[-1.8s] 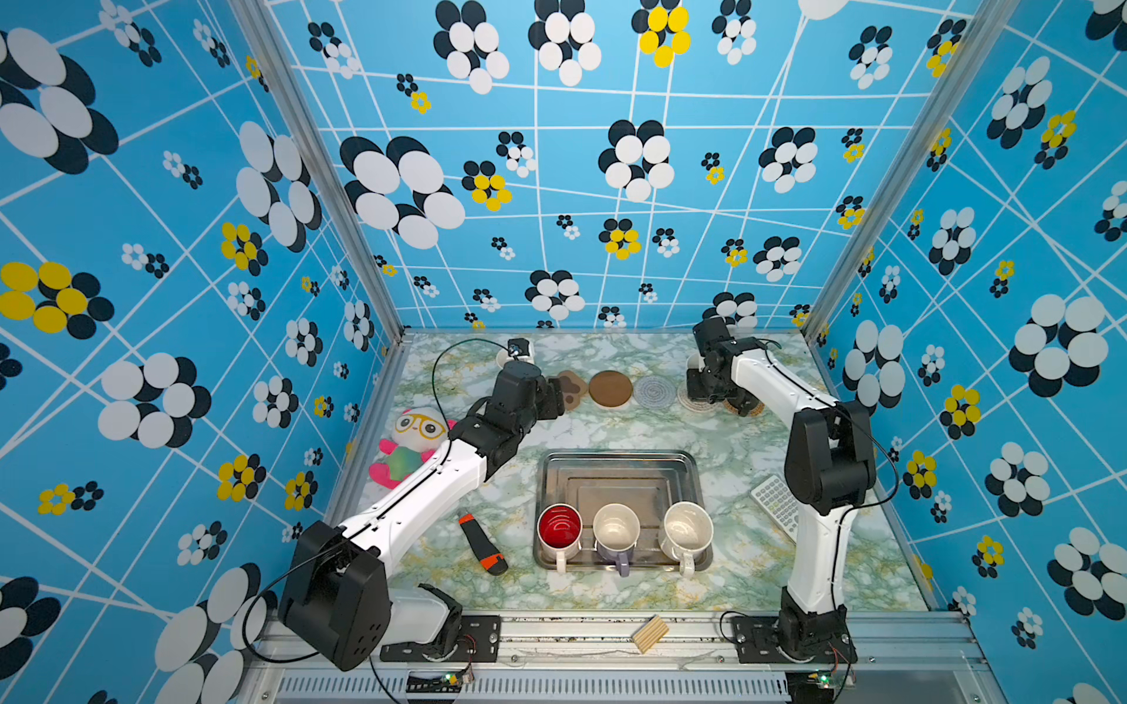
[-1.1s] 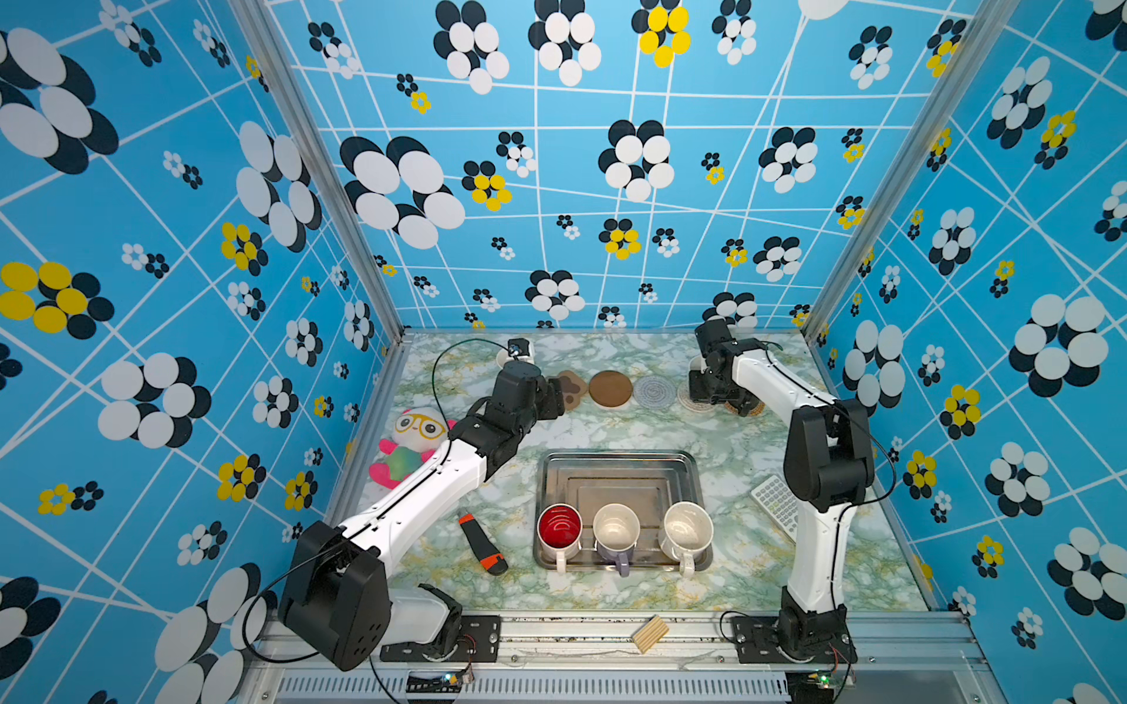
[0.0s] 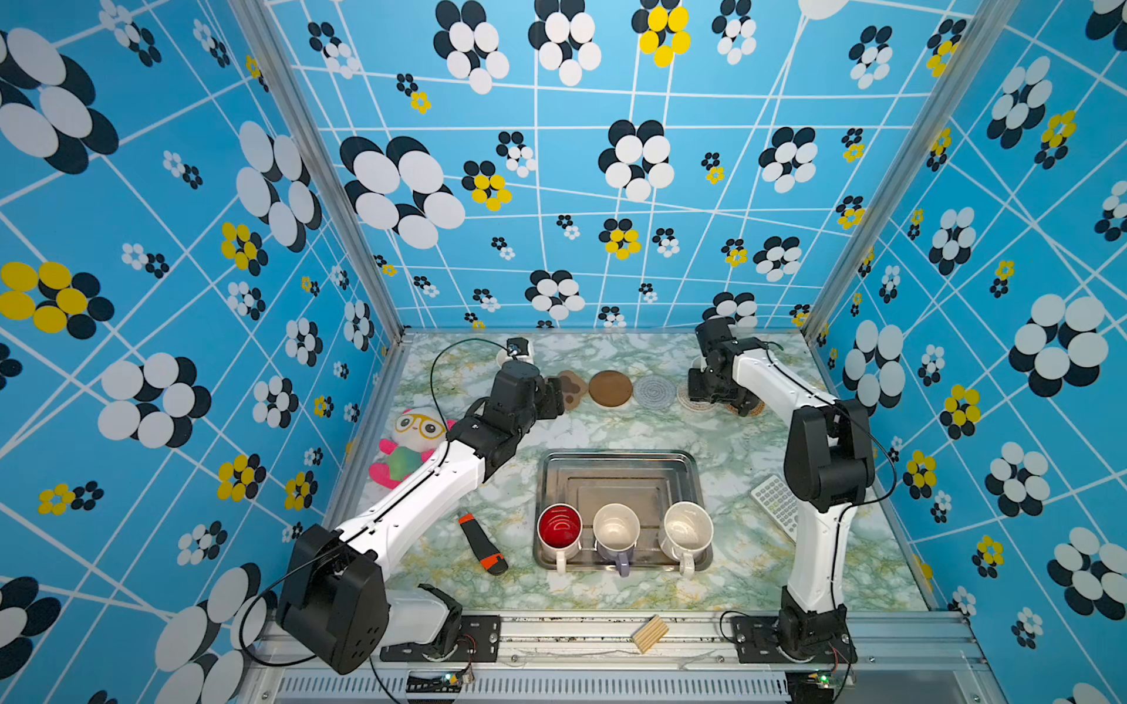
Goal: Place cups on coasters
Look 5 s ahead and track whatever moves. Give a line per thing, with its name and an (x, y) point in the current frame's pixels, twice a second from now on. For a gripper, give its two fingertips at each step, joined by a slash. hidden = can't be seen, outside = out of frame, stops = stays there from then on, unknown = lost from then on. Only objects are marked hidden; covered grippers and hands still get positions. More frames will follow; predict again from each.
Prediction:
robot's left gripper: (527, 385)/(559, 382) (525, 386)/(557, 383) (526, 385)/(558, 382) (532, 393)/(564, 390) (526, 400)/(560, 399) (522, 407)/(557, 407) (521, 433)/(558, 441) (535, 500)/(569, 516) (538, 548)/(571, 557) (544, 560)/(577, 566) (547, 555)/(573, 557)
robot's right gripper: (694, 396)/(713, 397) (698, 390)/(727, 394) (694, 387)/(728, 392) (682, 388)/(715, 394) (679, 393)/(712, 398) (672, 391)/(705, 396) (669, 391)/(702, 396) (662, 394)/(695, 399) stops

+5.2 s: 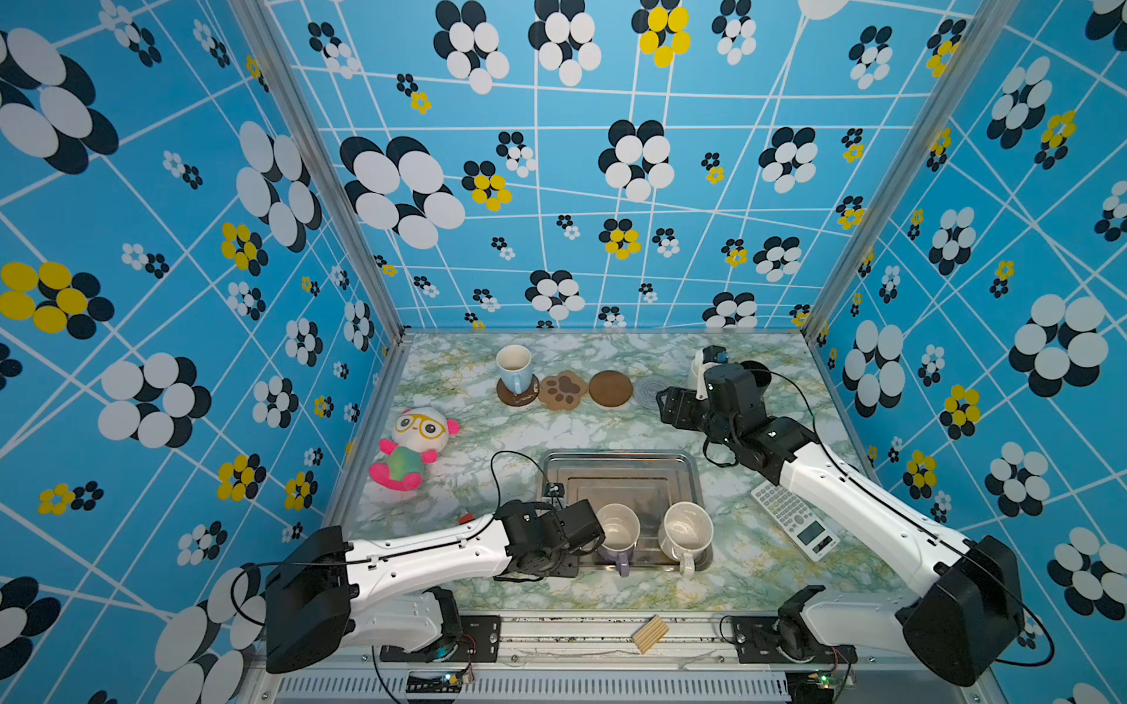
robot's left gripper: (546, 558)/(570, 559) (550, 561)/(564, 562) (552, 560)/(559, 560) (548, 556)/(555, 557) (544, 550)/(552, 551) (547, 545)/(554, 546) (545, 532)/(552, 532) (550, 494)/(557, 494) (550, 463)/(557, 463) (557, 437)/(563, 436) (560, 419)/(566, 419)

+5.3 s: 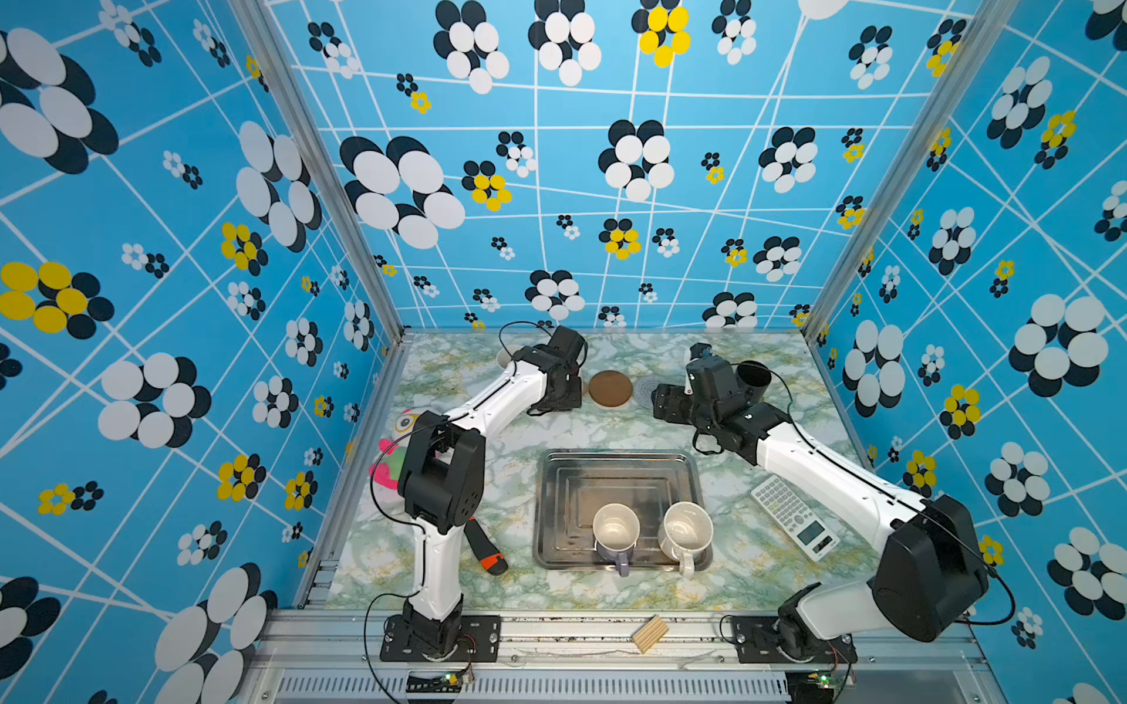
robot's left gripper: (561, 404)/(567, 404) (559, 390)/(565, 389) (557, 398)/(562, 398) (557, 397)/(563, 397) (556, 399)/(562, 398) (555, 399)/(561, 399) (549, 395)/(568, 395) (554, 378)/(574, 379) (568, 375)/(590, 377) (568, 387)/(593, 390) (561, 385)/(590, 388)
robot's right gripper: (653, 395)/(687, 399) (656, 393)/(691, 398) (658, 392)/(693, 397) (659, 392)/(694, 397) (661, 391)/(695, 396) (661, 391)/(695, 396) (661, 391)/(695, 396) (662, 388)/(697, 394) (662, 394)/(695, 399) (669, 397)/(706, 400) (672, 438)/(708, 435)

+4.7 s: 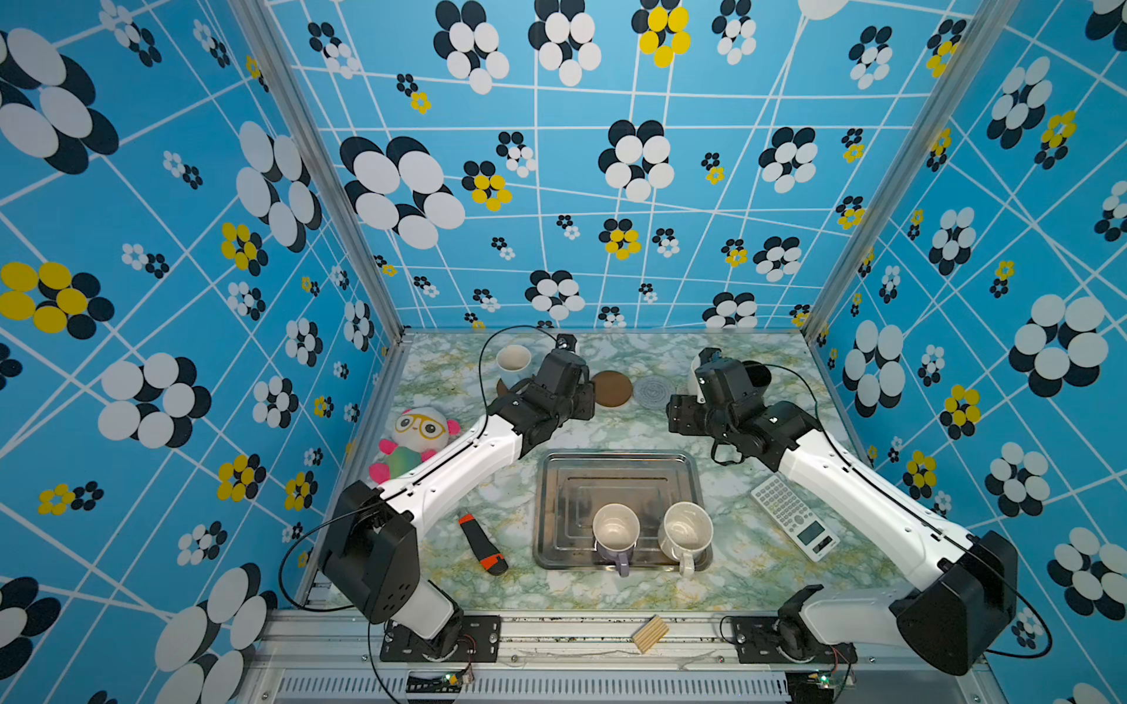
wide white mug: (687, 533) (687, 533) (687, 533) (687, 533) (687, 533) (687, 533) (687, 533) (687, 532) (686, 525) (692, 515) (691, 506)
robot's right gripper: (668, 408)/(704, 410) (687, 464)/(723, 459) (700, 535)/(734, 530) (684, 567)/(717, 564) (675, 564)/(706, 564) (676, 562)/(699, 562) (679, 563)/(694, 563) (683, 563)/(692, 563) (687, 556)/(696, 555) (691, 546)/(700, 546) (692, 537)/(700, 536)

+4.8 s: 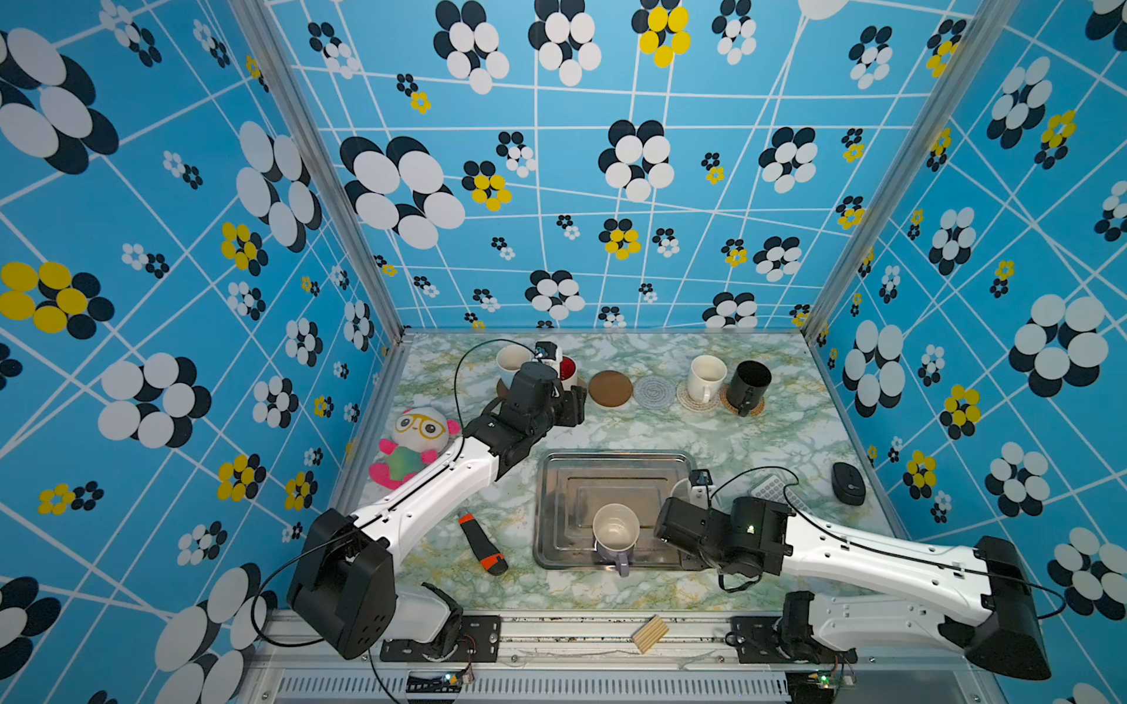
wide white mug: (692, 510) (689, 499) (683, 468) (674, 427) (665, 384) (660, 366) (659, 364) (659, 371) stops
robot's right gripper: (693, 542)/(701, 541) (693, 533)/(702, 532) (693, 514)/(701, 513) (683, 468)/(690, 467) (666, 413)/(674, 411) (661, 390)/(667, 389) stops

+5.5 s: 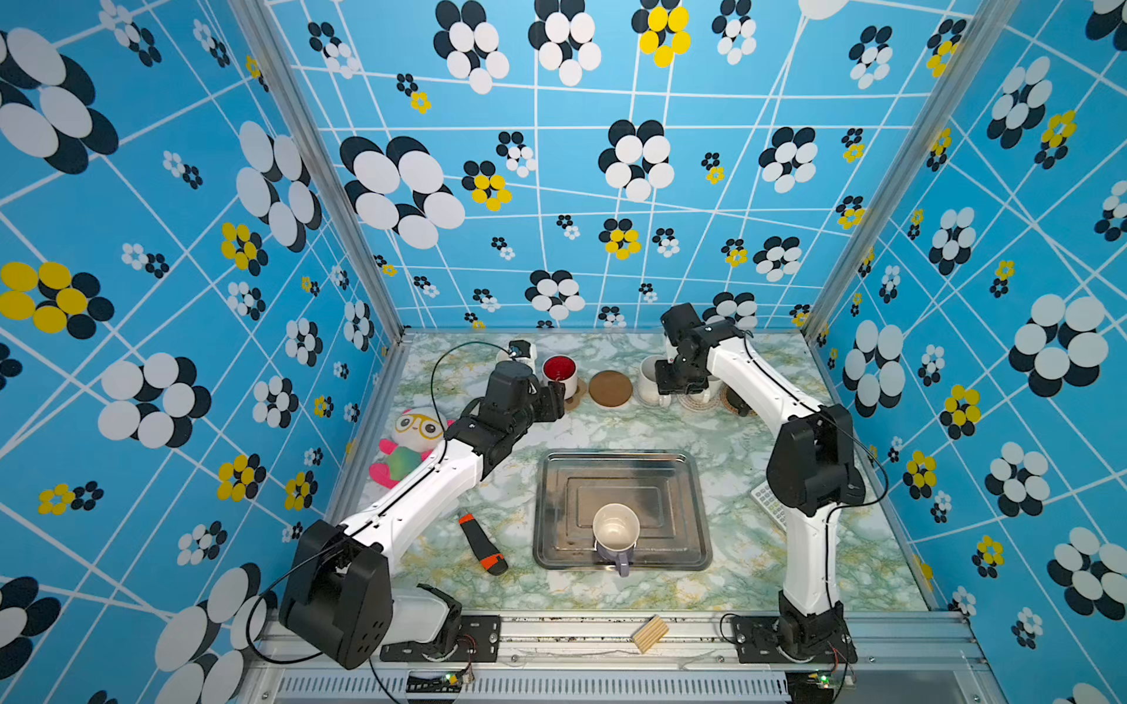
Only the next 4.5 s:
robot's left gripper: (536, 389)/(564, 387) (540, 386)/(568, 384) (550, 389)/(577, 388) (564, 387)/(593, 389) (566, 403)/(596, 407) (558, 417)/(593, 424) (561, 461)/(597, 474) (579, 503)/(613, 521) (598, 542)/(633, 557) (612, 562)/(648, 576)
robot's right gripper: (659, 390)/(679, 389) (666, 385)/(694, 386) (674, 380)/(703, 382) (671, 381)/(700, 384) (666, 377)/(697, 381) (638, 366)/(670, 370) (626, 365)/(657, 368) (645, 369)/(679, 372) (651, 369)/(685, 373) (671, 370)/(707, 375)

